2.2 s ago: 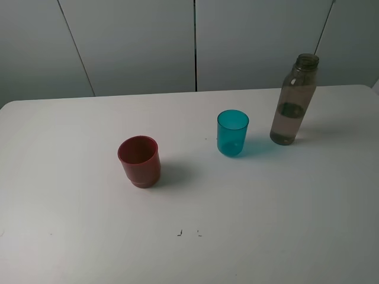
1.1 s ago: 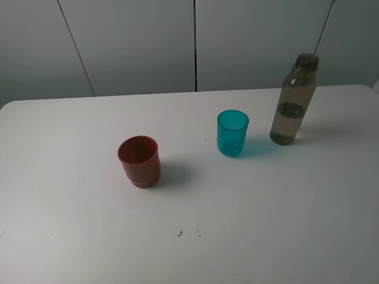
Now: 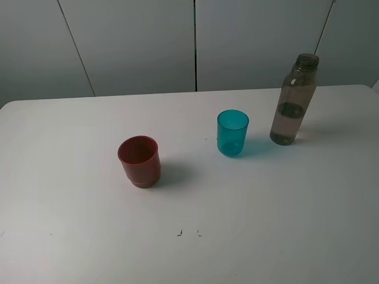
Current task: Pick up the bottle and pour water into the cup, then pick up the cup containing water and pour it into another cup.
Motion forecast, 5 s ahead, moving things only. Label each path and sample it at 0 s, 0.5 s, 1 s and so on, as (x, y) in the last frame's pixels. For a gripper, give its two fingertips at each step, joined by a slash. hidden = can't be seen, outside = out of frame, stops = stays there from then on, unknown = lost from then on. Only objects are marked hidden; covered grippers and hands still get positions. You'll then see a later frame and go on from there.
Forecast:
black robot gripper: outside outside outside (304, 112)/(319, 98) (297, 117)/(316, 105) (287, 124)/(311, 116) (279, 126)/(307, 121) (275, 121)/(304, 116) (270, 115)/(300, 112) (268, 109)/(300, 107) (269, 105)/(301, 102)

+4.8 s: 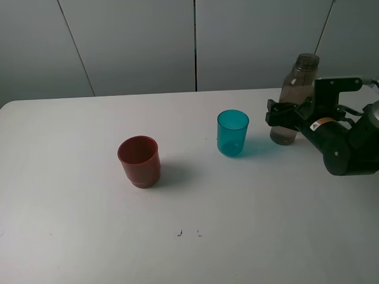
smoky transparent bottle: (294, 101) (294, 101) (294, 101) (294, 101) (294, 101) (294, 100) (295, 90) (288, 78) (276, 74) (275, 76) (274, 78)
black robot gripper: (269, 105)/(301, 102) (269, 104)/(301, 102) (268, 105)/(300, 103) (268, 106)/(299, 103) (271, 106)/(298, 104) (272, 106)/(298, 105) (273, 98)/(299, 96) (269, 89)/(295, 81) (262, 87)/(284, 72) (266, 90)/(282, 70) (270, 94)/(281, 69)

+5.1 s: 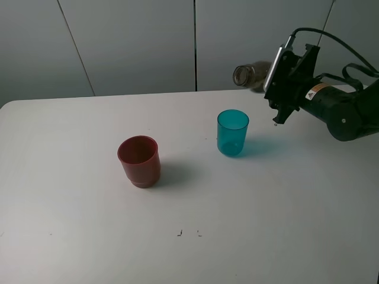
smoky transparent bottle: (274, 79) (278, 79) (279, 79) (278, 80) (279, 79) (280, 78) (280, 78) (280, 77) (280, 73) (281, 67) (281, 66)
black robot gripper: (271, 95)/(281, 69) (276, 94)/(283, 68) (280, 94)/(284, 67) (282, 94)/(283, 67) (284, 93)/(282, 66) (284, 92)/(282, 65) (285, 92)/(281, 65) (285, 91)/(281, 63) (286, 87)/(281, 60) (287, 81)/(281, 54) (288, 80)/(280, 54)

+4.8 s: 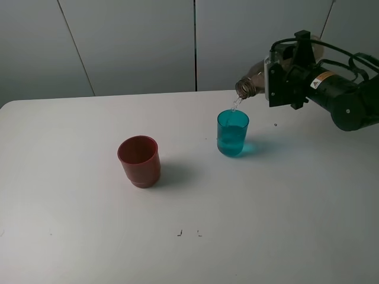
smoky transparent bottle: (281, 66) (282, 66) (282, 66) (280, 72) (279, 83) (274, 89) (293, 78) (297, 73) (291, 66) (288, 70) (285, 74)
black robot gripper: (287, 80)/(281, 54) (288, 80)/(280, 53) (288, 80)/(280, 54) (285, 86)/(279, 59) (282, 96)/(282, 70) (266, 104)/(281, 81) (275, 92)/(299, 83) (276, 84)/(302, 81) (270, 75)/(296, 76) (267, 78)/(293, 78) (264, 82)/(291, 80)

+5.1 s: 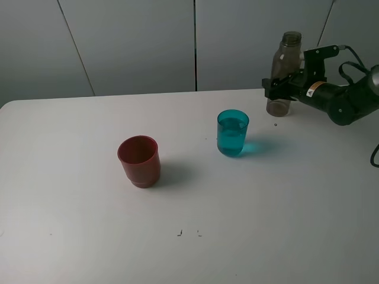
black robot gripper: (264, 82)/(291, 80) (261, 88)/(292, 83) (267, 98)/(298, 89) (277, 117)/(309, 102) (271, 139)/(304, 119) (256, 148)/(284, 123) (242, 150)/(267, 124) (229, 151)/(253, 125) (223, 149)/(248, 124) (217, 146)/(243, 122) (213, 144)/(239, 121)

